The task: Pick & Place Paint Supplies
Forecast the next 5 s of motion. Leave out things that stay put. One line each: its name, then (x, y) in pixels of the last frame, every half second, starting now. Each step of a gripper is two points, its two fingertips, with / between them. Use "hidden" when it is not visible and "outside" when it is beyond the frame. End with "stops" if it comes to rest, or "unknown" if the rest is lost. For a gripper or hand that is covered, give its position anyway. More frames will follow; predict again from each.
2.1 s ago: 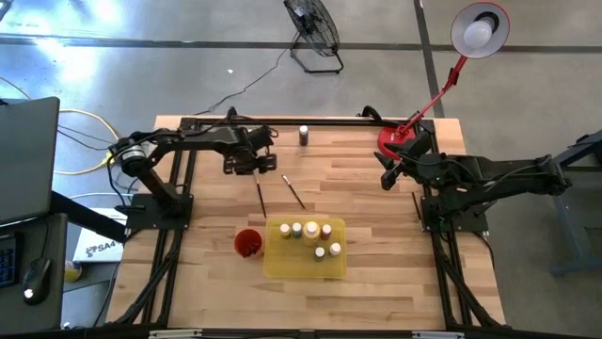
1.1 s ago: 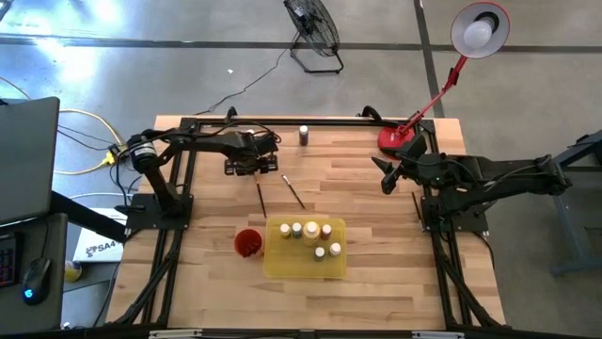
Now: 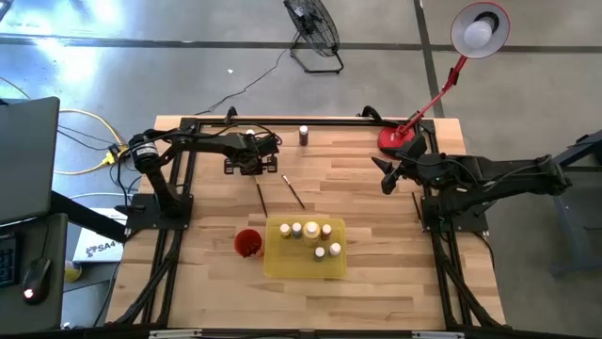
long brown paintbrush: (260, 196) (252, 189) (244, 181) (234, 184) (221, 201) (218, 215) (225, 226) (241, 231) (252, 236) (256, 239) (255, 243)
robot's left gripper: (255, 171)/(255, 171) (257, 167)/(257, 167) (253, 148)/(253, 148) (235, 145)/(235, 145) (223, 172)/(223, 172) (226, 204)/(226, 204) (227, 213)/(227, 213) (246, 217)/(246, 217) (262, 228)/(262, 228) (266, 232)/(266, 232) (267, 230)/(266, 233)
robot's right gripper: (372, 158)/(379, 149) (372, 158)/(379, 149) (372, 158)/(379, 150) (372, 158)/(379, 150) (370, 154)/(376, 147) (363, 151)/(371, 145) (356, 154)/(363, 149) (355, 153)/(362, 148) (354, 155)/(361, 149) stops

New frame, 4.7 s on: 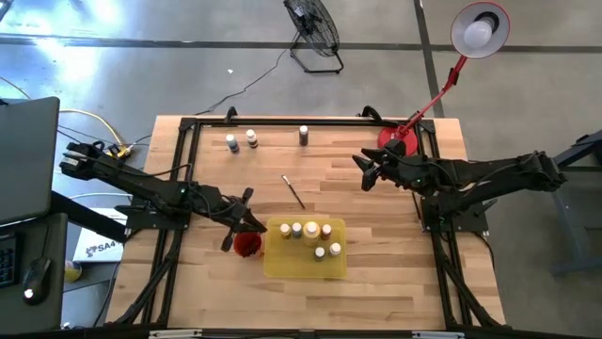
robot's left gripper: (267, 232)/(266, 232) (268, 224)/(265, 232) (261, 195)/(258, 207) (254, 171)/(253, 183) (248, 142)/(251, 149) (247, 140)/(252, 146) (258, 144)/(266, 147) (284, 144)/(293, 144) (283, 161)/(292, 158) (278, 171)/(287, 169) (281, 179)/(289, 176)
robot's right gripper: (353, 156)/(360, 150) (351, 161)/(357, 155) (348, 164)/(354, 157) (345, 168)/(349, 158) (350, 164)/(354, 152) (361, 149)/(366, 139) (385, 137)/(390, 128) (392, 143)/(397, 133) (391, 148)/(396, 137) stops

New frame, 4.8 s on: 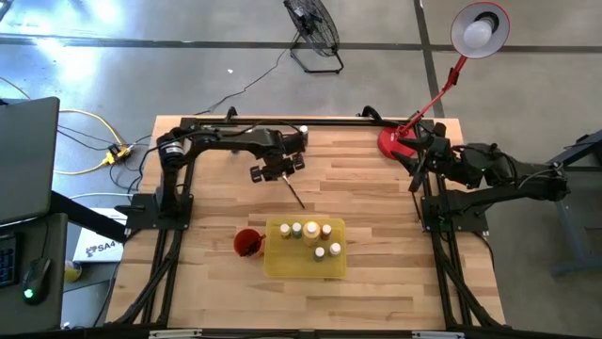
short paintbrush with silver ferrule: (293, 192) (293, 192) (293, 192) (293, 192) (293, 192) (294, 192) (294, 192) (294, 189) (294, 174) (284, 162) (261, 179)
robot's left gripper: (278, 178)/(286, 175) (282, 175)/(290, 171) (280, 174)/(288, 170) (280, 178)/(288, 174) (282, 177)/(285, 176) (282, 176)/(284, 175) (283, 174)/(283, 174) (291, 168)/(291, 168) (292, 150)/(292, 150) (295, 130)/(295, 130) (273, 157)/(273, 157)
robot's right gripper: (390, 151)/(395, 141) (390, 152)/(395, 141) (390, 152)/(395, 141) (390, 152)/(395, 141) (390, 152)/(395, 142) (390, 152)/(395, 142) (390, 152)/(395, 142) (390, 152)/(395, 142) (390, 152)/(395, 142) (390, 152)/(395, 141) (398, 136)/(405, 129)

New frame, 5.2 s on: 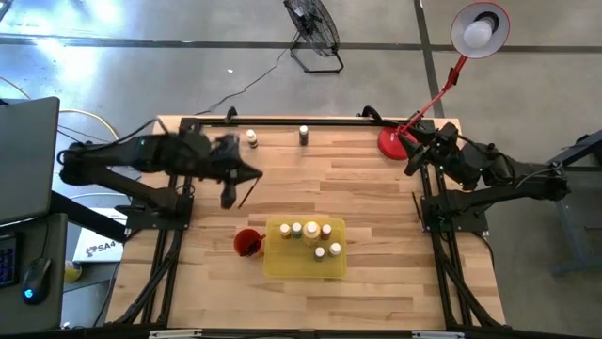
short paintbrush with silver ferrule: (249, 191) (251, 212) (253, 233) (252, 240) (252, 245) stops
robot's left gripper: (263, 174)/(263, 174) (265, 226)/(265, 226) (264, 227)/(264, 227) (263, 228)/(263, 229) (263, 222)/(263, 231) (256, 202)/(256, 213) (254, 198)/(254, 209) (232, 154)/(237, 164) (188, 111)/(195, 115) (197, 135)/(197, 135) (215, 158)/(215, 158)
robot's right gripper: (397, 134)/(405, 128) (389, 139)/(396, 132) (386, 143)/(393, 135) (386, 143)/(392, 136) (384, 147)/(390, 139) (384, 147)/(390, 139) (382, 152)/(387, 144) (377, 154)/(382, 146) (373, 157)/(378, 149) (373, 152)/(379, 143) (374, 148)/(380, 139)

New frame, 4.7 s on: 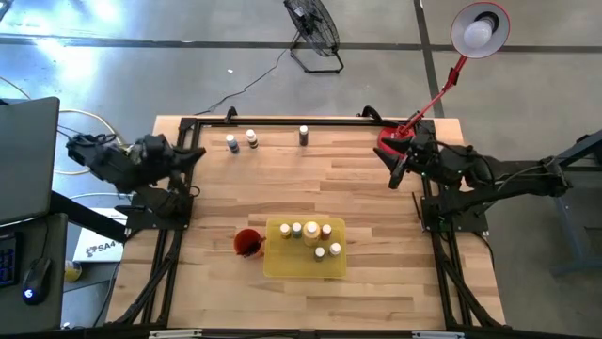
robot's left gripper: (209, 151)/(209, 151) (226, 165)/(226, 165) (256, 147)/(256, 147) (226, 116)/(226, 116) (227, 123)/(228, 123) (219, 115)/(228, 118) (224, 130)/(232, 132) (222, 129)/(230, 133) (226, 122)/(234, 126) (223, 125)/(235, 129) (222, 127)/(234, 131)

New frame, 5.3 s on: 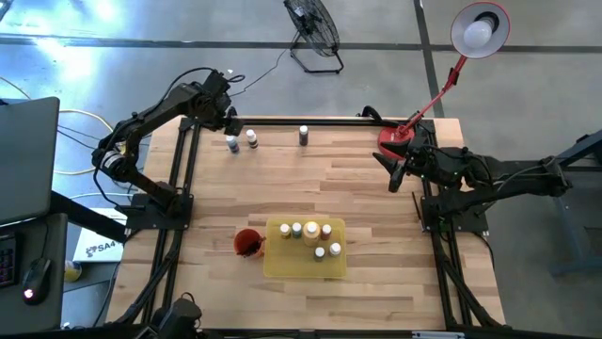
blue paint bottle: (232, 144) (232, 144) (232, 144) (232, 144) (232, 144) (232, 144) (231, 144) (230, 142) (234, 124) (248, 137) (266, 202)
robot's left gripper: (222, 128)/(233, 132) (226, 135)/(237, 140) (225, 133)/(236, 138) (226, 138)/(237, 142) (226, 137)/(237, 142) (227, 138)/(236, 142) (228, 138)/(235, 141) (226, 137)/(233, 140) (225, 114)/(231, 119) (245, 125)/(250, 133) (264, 193)/(265, 204)

